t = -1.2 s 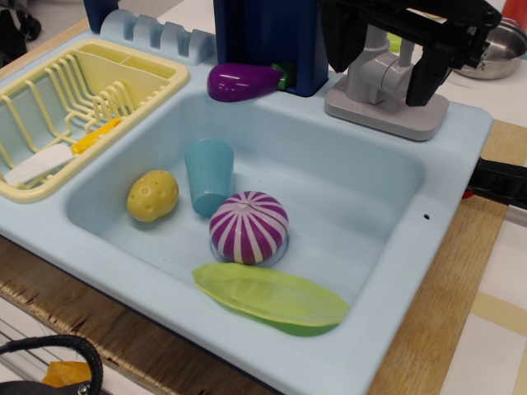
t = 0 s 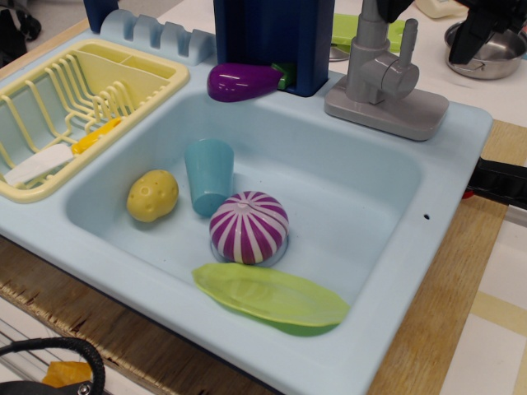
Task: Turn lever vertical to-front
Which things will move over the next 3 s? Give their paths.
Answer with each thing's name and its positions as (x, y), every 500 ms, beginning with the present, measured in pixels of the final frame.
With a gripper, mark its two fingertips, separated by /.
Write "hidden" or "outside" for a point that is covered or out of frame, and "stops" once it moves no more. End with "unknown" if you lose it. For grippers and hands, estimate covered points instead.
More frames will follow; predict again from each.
gray faucet lever: (403, 66) (403, 66) (403, 66) (399, 73) (393, 81) (389, 87) (386, 91)
black gripper: (388, 21)/(458, 63) (392, 32)/(433, 56) (396, 44)/(416, 54) (382, 60)/(403, 68) (364, 85)/(385, 92) (353, 104)/(373, 111) (349, 114)/(369, 121)

